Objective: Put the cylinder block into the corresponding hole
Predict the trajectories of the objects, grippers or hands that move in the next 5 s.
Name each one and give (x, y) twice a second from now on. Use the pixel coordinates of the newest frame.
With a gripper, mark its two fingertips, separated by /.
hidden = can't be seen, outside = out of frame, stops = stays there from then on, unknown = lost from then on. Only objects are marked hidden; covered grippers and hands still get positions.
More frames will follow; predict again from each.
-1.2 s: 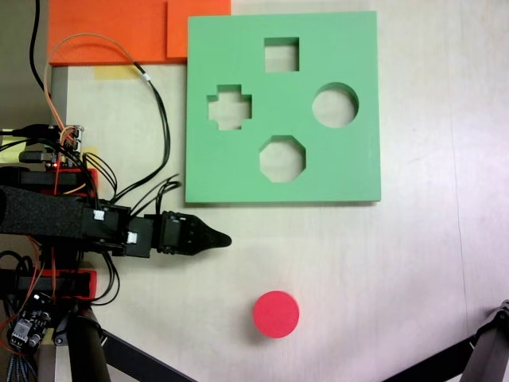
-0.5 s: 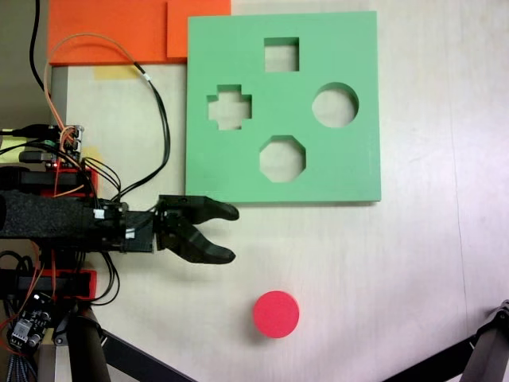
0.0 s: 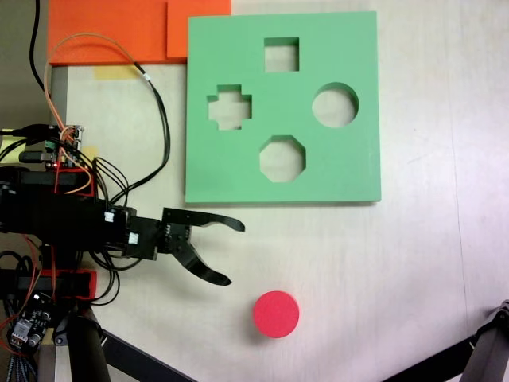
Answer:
red cylinder block: (276, 314) (276, 314) (276, 316) (277, 319) (271, 315) (279, 238) (292, 143) (310, 113) (329, 99) (336, 97) (336, 99)
gripper: (237, 278)/(242, 238) (244, 305)/(255, 257) (254, 344)/(274, 297) (279, 357)/(298, 313) (276, 354)/(293, 315) (305, 250)/(302, 206) (321, 146)/(300, 109) (362, 125)/(341, 89) (372, 115)/(350, 81) (365, 123)/(340, 85) (286, 144)/(266, 117)

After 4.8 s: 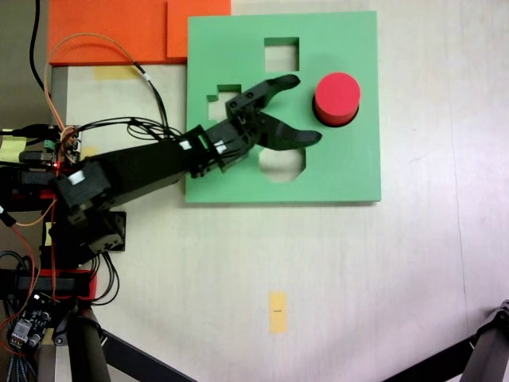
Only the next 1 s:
gripper: (330, 129)/(302, 88) (266, 198)/(248, 198) (230, 226)/(212, 229)

